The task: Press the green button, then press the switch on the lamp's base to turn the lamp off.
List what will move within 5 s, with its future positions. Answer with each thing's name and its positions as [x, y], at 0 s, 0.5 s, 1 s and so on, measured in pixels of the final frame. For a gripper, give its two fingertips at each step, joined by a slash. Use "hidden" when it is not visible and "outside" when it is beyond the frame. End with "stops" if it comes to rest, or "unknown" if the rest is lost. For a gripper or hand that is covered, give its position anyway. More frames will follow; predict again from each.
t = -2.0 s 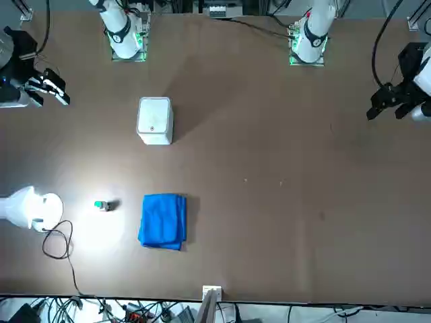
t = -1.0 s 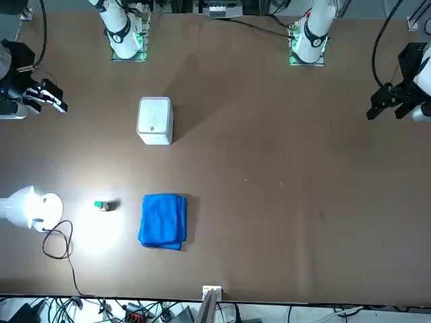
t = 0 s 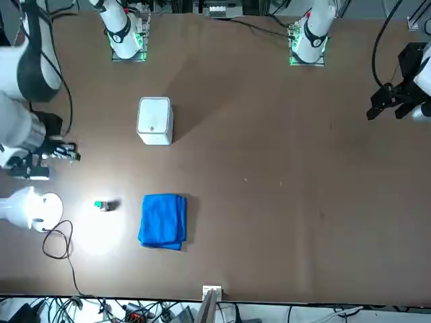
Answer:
left gripper: [79, 157]/[75, 159] [92, 190]/[89, 192] [94, 196]/[91, 197] [96, 202]/[93, 203] [99, 205]/[96, 207] [101, 206]/[98, 207] [101, 206]/[99, 207] [103, 207]/[100, 208] [103, 207]/[100, 209] [102, 209]/[100, 210] [100, 201]/[98, 203]

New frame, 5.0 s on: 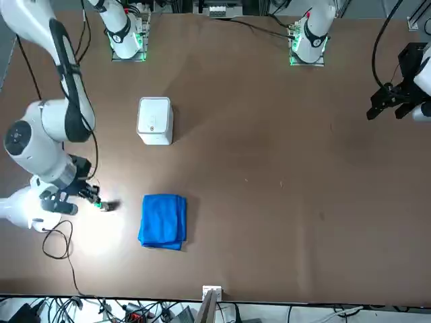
left gripper: [100, 201]/[98, 203] [85, 167]/[82, 168] [66, 146]/[63, 148] [52, 153]/[49, 154] [44, 179]/[40, 181] [41, 192]/[37, 193] [44, 196]/[40, 197] [47, 200]/[44, 201] [49, 201]/[45, 203] [50, 200]/[46, 201] [53, 186]/[49, 187]

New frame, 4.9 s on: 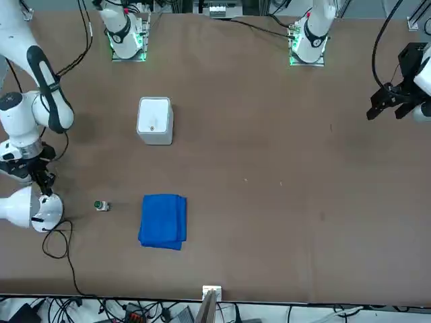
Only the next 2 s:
left gripper: [52, 194]/[48, 196] [55, 161]/[52, 162] [57, 136]/[49, 137] [60, 121]/[41, 122] [62, 106]/[33, 106]

